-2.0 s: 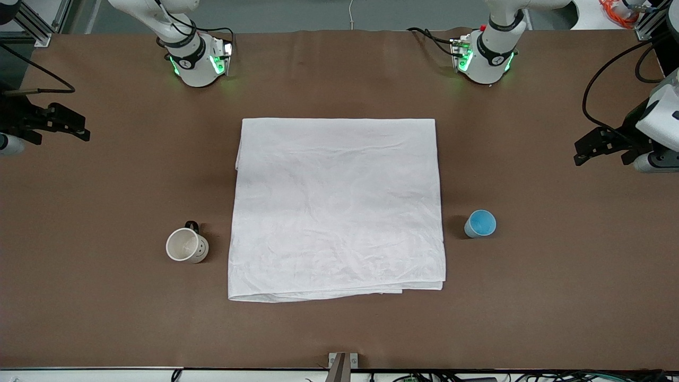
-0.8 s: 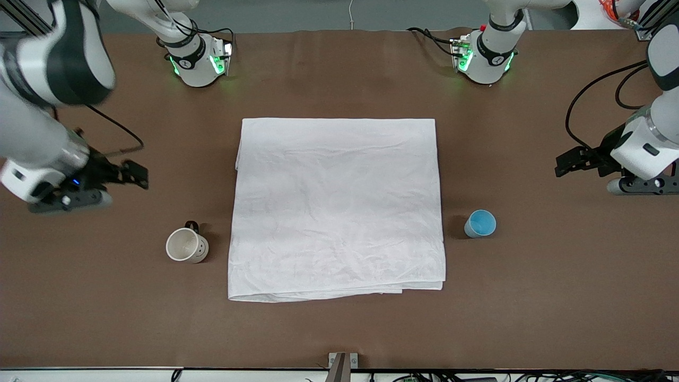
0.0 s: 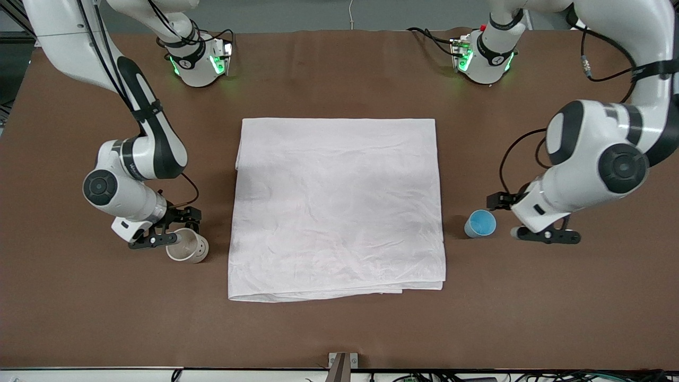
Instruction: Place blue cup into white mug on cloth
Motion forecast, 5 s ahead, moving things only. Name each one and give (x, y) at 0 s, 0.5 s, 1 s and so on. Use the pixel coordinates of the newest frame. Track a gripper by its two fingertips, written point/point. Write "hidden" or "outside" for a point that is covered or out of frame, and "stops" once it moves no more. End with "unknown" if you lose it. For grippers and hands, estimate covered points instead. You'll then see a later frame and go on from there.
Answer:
white mug: (187, 244) (191, 248) (191, 249) (193, 250) (193, 253) (250, 222) (312, 187) (332, 179) stops
blue cup: (480, 224) (480, 224) hidden hidden hidden hidden (487, 229) hidden hidden hidden (382, 193)
robot's left gripper: (493, 207)/(528, 210) (468, 220)/(500, 223) (457, 218)/(485, 221) (456, 220)/(480, 222) (460, 221)/(475, 222) (468, 223)/(469, 223) (476, 228)/(477, 228) (477, 226)/(479, 226) (465, 225)/(467, 226) (455, 222)/(457, 223) (375, 193)/(376, 194)
robot's right gripper: (167, 226)/(196, 221) (178, 234)/(206, 229) (181, 235)/(207, 231) (192, 235)/(199, 234) (194, 236)/(199, 236) (248, 203)/(254, 204) (325, 155)/(331, 156) (334, 168)/(340, 168) (326, 166)/(350, 167) (279, 143)/(313, 148) (133, 147)/(169, 155)

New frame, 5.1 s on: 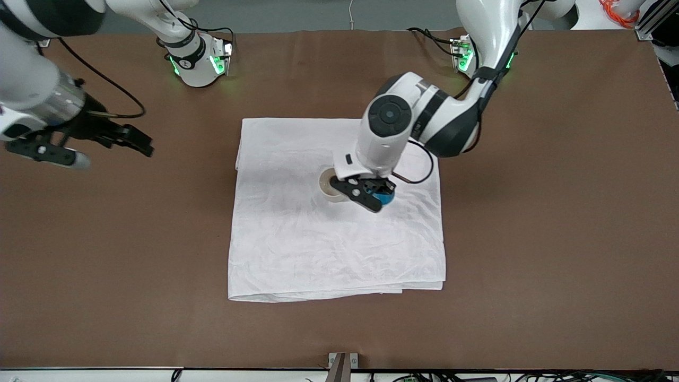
blue cup: (382, 193) (346, 174) (338, 174) (336, 179) stops
robot's left gripper: (365, 188)/(367, 189) (331, 165)/(332, 166) (329, 166)/(330, 167) (327, 171)/(328, 172) (326, 171)/(331, 174) (320, 169)/(330, 178) (371, 191)/(395, 203) (502, 218)/(541, 222) (584, 194)/(629, 192) (589, 185)/(633, 182) (581, 166)/(623, 164)
robot's right gripper: (112, 144)/(149, 152) (61, 128)/(101, 129) (49, 128)/(91, 128) (37, 134)/(81, 135) (38, 140)/(82, 141) (41, 136)/(85, 137) stops

